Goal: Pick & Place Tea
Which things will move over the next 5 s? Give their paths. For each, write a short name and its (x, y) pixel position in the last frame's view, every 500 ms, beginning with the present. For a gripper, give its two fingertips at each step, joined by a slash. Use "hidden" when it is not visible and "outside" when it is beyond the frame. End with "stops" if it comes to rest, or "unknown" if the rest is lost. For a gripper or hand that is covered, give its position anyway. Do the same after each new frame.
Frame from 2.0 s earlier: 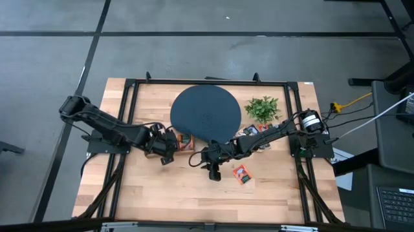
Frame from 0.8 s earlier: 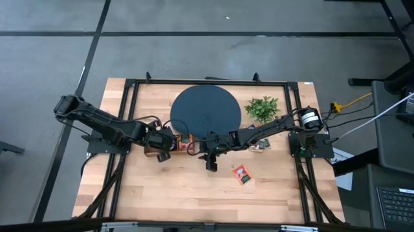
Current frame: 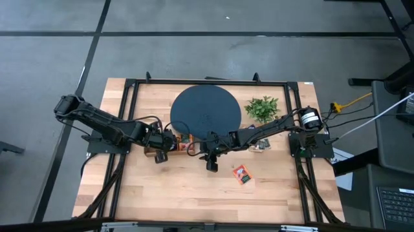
orange tea packet: (242, 175) (242, 175) (242, 175) (242, 175) (242, 175) (242, 175) (242, 175) (242, 175) hidden hidden (214, 179)
robot's left gripper: (168, 144)/(168, 144) (171, 143)/(171, 143) (169, 141)/(169, 141) (170, 141)/(170, 141) (172, 139)/(172, 141) (180, 152)/(180, 155) (185, 158)/(185, 158) (195, 160)/(195, 160) (197, 162)/(197, 162) (199, 162)/(199, 162) (201, 163)/(201, 163)
robot's right gripper: (200, 159)/(200, 154) (200, 159)/(200, 154) (200, 159)/(200, 154) (199, 159)/(200, 154) (199, 159)/(200, 154) (201, 161)/(202, 156) (213, 176)/(214, 171) (241, 172)/(241, 171) (244, 174)/(244, 174) (236, 178)/(236, 178) (212, 181)/(212, 181)

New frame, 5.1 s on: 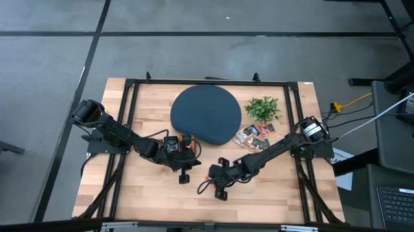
robot's left gripper: (201, 164)/(201, 164) (203, 169)/(203, 169) (209, 177)/(209, 177) (209, 177)/(209, 177) (210, 176)/(210, 176) (210, 175)/(210, 175) (210, 175)/(210, 175) (210, 174)/(210, 174) (210, 173)/(210, 173) (210, 168)/(210, 173) (207, 160)/(208, 166)
robot's right gripper: (211, 183)/(211, 183) (219, 186)/(219, 186) (230, 182)/(231, 180) (231, 183)/(231, 176) (227, 180)/(228, 173) (225, 180)/(228, 175) (221, 179)/(224, 174) (221, 179)/(222, 175) (222, 177)/(222, 176) (221, 173)/(221, 173) (222, 170)/(222, 170)

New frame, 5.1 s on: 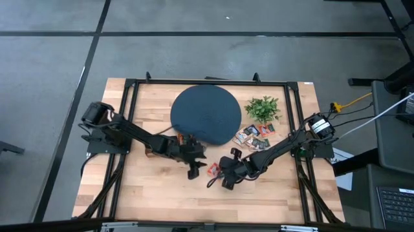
orange tea packet: (215, 171) (210, 162) (207, 161) (204, 160) (201, 158) (197, 153) (191, 141) (185, 140) (185, 141) (186, 143) (187, 150)
robot's left gripper: (206, 159)/(207, 165) (202, 152)/(203, 157) (202, 154)/(202, 159) (202, 154)/(201, 160) (201, 157)/(201, 158) (198, 151)/(198, 152) (189, 139)/(189, 140) (181, 143)/(181, 144) (181, 143)/(181, 143) (181, 144)/(181, 144) (186, 151)/(185, 156)
robot's right gripper: (221, 169)/(221, 169) (213, 161)/(213, 161) (211, 161)/(211, 161) (207, 157)/(207, 157) (205, 155)/(205, 155) (209, 159)/(210, 154) (196, 158)/(199, 150) (185, 151)/(187, 142) (184, 147)/(185, 142) (185, 148)/(185, 147) (193, 165)/(193, 164)

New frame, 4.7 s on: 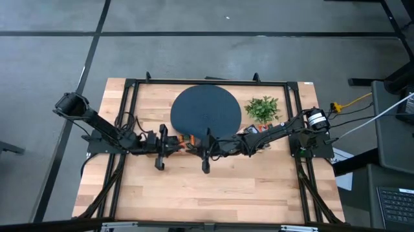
orange tea packet: (186, 144) (188, 153) (191, 162) (191, 165) (191, 165) (190, 159) (187, 150) (182, 142) stops
robot's left gripper: (183, 144)/(183, 147) (189, 155)/(189, 160) (193, 157)/(192, 163) (197, 155)/(196, 161) (197, 159)/(197, 160) (196, 158)/(196, 158) (189, 146)/(189, 146) (185, 140)/(185, 140) (186, 140)/(186, 140) (182, 139)/(182, 139) (184, 136)/(184, 136)
robot's right gripper: (186, 152)/(186, 151) (200, 169)/(200, 169) (200, 167)/(200, 167) (198, 167)/(198, 166) (198, 167)/(198, 166) (199, 167)/(199, 165) (204, 164)/(205, 160) stops

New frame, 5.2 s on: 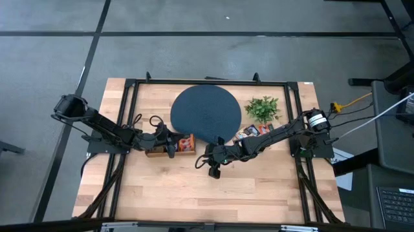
cream tea packet: (261, 145) (261, 145) (261, 145) hidden hidden hidden hidden hidden hidden (237, 177) (237, 177)
cream tea packet: hidden hidden hidden hidden hidden hidden (232, 154) (225, 165) (218, 175) stops
robot's left gripper: (184, 136)/(185, 136) (185, 134)/(187, 139) (193, 151)/(193, 156) (196, 146)/(196, 151) (205, 150)/(205, 154) (205, 152)/(205, 156) (205, 152)/(205, 156) (205, 155)/(205, 159) (208, 167)/(208, 169) (213, 174)/(213, 174) (212, 175)/(212, 175)
robot's right gripper: (203, 161)/(204, 158) (203, 161)/(204, 158) (207, 164)/(207, 160) (237, 149)/(239, 145) (259, 138)/(259, 137) (256, 140)/(256, 140) (237, 157)/(237, 157) (221, 185)/(221, 185) (225, 178)/(225, 178) (237, 177)/(237, 176) (241, 177)/(242, 173)

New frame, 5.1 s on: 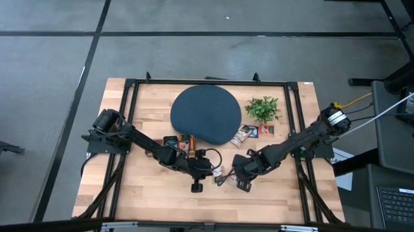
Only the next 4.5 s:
cream tea packet: (237, 177) (236, 178) (236, 179) (236, 179) (234, 180) (232, 181) (229, 180) (226, 176) stops
robot's left gripper: (212, 175)/(212, 175) (212, 174)/(212, 174) (212, 174)/(212, 174) (212, 174)/(212, 174) (212, 174)/(212, 174) (212, 174)/(212, 174) (215, 167)/(215, 171) (216, 165)/(216, 173) stops
robot's right gripper: (239, 176)/(241, 172) (242, 178)/(245, 171) (244, 178)/(246, 172) (241, 180)/(244, 174) (242, 178)/(242, 177) (242, 177)/(242, 177) (238, 178)/(238, 178) (228, 170)/(228, 170) (226, 171)/(226, 171) (225, 172)/(225, 172)

